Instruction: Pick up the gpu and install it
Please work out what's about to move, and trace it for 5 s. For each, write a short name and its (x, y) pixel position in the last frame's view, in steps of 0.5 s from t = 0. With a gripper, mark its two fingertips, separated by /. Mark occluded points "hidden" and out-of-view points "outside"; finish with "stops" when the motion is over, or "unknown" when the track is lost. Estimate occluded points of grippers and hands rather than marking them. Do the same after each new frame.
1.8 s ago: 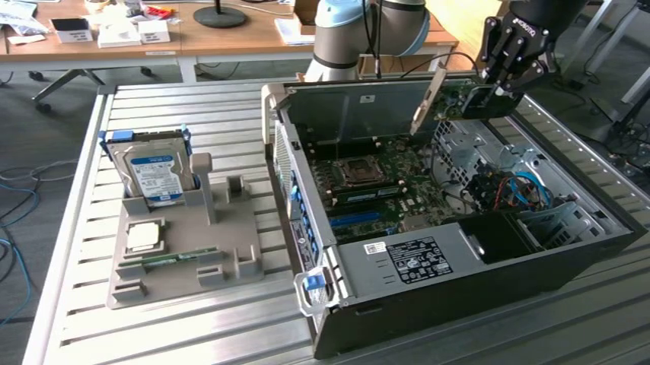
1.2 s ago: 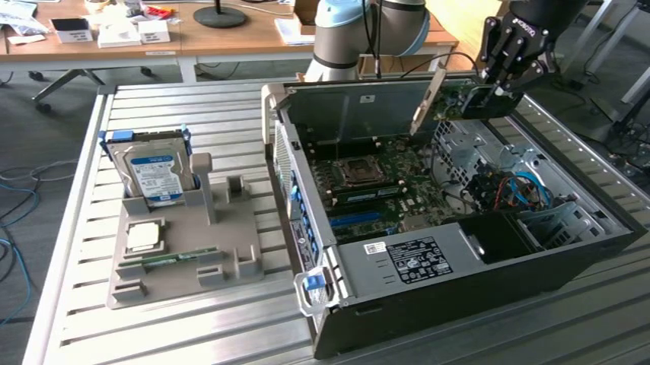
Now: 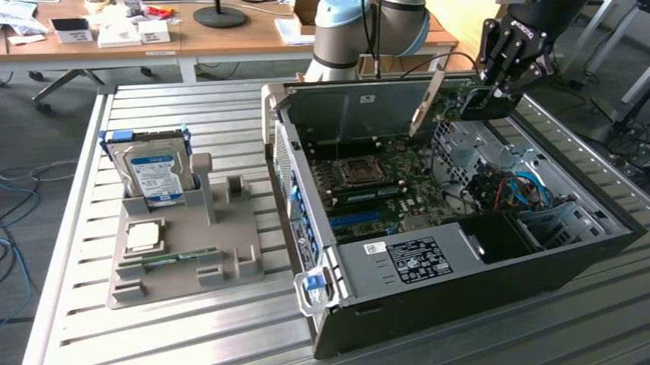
green graphics card: (466, 101) (466, 102) (466, 103) (465, 104) (465, 106) (464, 107) (460, 107) (456, 108) (451, 108) (444, 109) (441, 112)
gripper: (482, 96)/(488, 103) (482, 96)/(488, 103) (481, 97)/(487, 104) (481, 98)/(487, 106) (481, 100)/(487, 107) (481, 100)/(487, 107) (479, 100)/(485, 108) (473, 101)/(479, 109) (466, 102)/(472, 110) (460, 103)/(466, 111) (457, 106)/(462, 113)

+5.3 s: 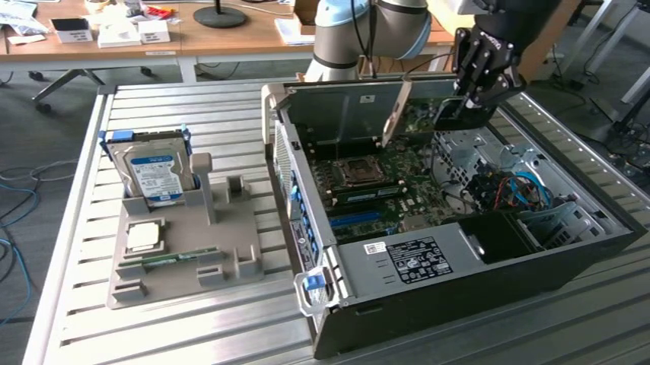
green graphics card: (439, 114) (436, 116) (433, 118) (432, 120) (432, 120) (432, 120) (431, 122) (430, 126) (429, 129) stops
gripper: (455, 107)/(460, 115) (450, 112)/(455, 120) (450, 113)/(455, 121) (450, 113)/(455, 121) (449, 113)/(455, 121) (449, 113)/(454, 121) (448, 115)/(454, 123) (449, 118)/(454, 126) (447, 122)/(452, 130) stops

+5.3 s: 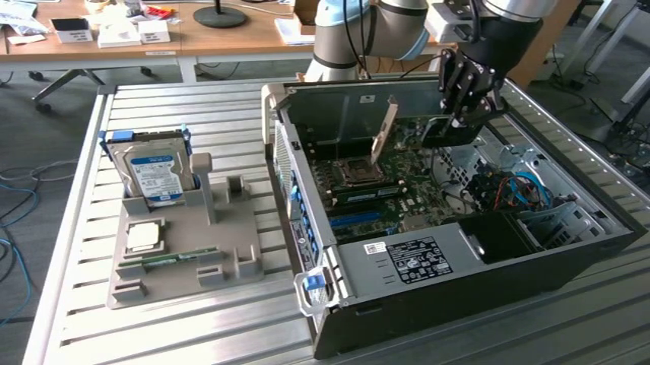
green graphics card: (424, 133) (422, 137) (420, 141) (416, 143) (412, 146) (408, 148) (404, 151) (401, 153) (399, 155) (397, 159) (394, 164)
gripper: (443, 126)/(448, 134) (442, 131)/(447, 139) (438, 134)/(443, 142) (430, 137)/(435, 145) (426, 138)/(431, 146) (426, 139)/(430, 147) (422, 143)/(427, 152) (421, 145)/(426, 153) (419, 147)/(424, 155) (416, 151)/(420, 160) (413, 155)/(417, 164)

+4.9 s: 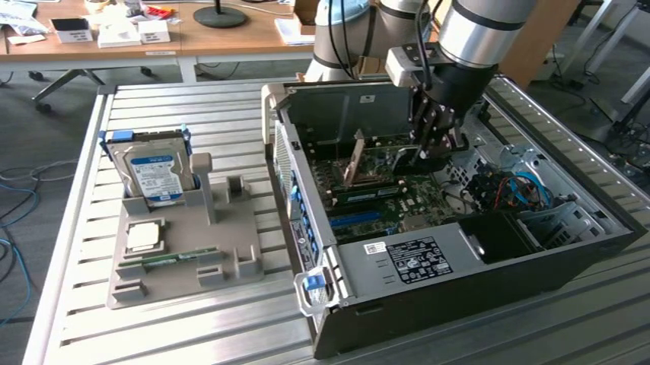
green graphics card: (394, 163) (393, 165) (391, 169) (388, 173) (385, 177) (382, 179) (380, 180) (378, 182) (376, 184) stops
gripper: (413, 154)/(418, 163) (412, 156)/(417, 164) (411, 160)/(415, 169) (408, 165)/(412, 173) (405, 167)/(409, 176) (405, 168)/(409, 176) (401, 171)/(406, 180) (399, 174)/(403, 182) (396, 175)/(400, 184) stops

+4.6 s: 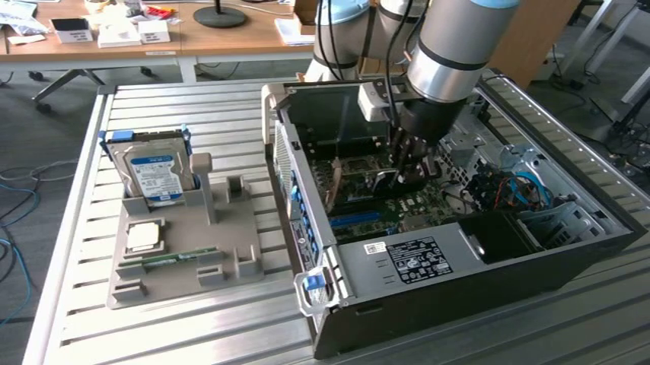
green graphics card: (373, 186) (372, 186) (371, 186) (370, 187) (368, 188) (367, 190) (366, 191) (364, 192) (363, 193) stops
gripper: (393, 177)/(397, 185) (393, 177)/(397, 185) (392, 177)/(395, 186) (390, 179)/(394, 187) (389, 182)/(392, 191) (388, 183)/(392, 191) (386, 183)/(390, 192) (386, 185)/(390, 193) (383, 187)/(386, 195) stops

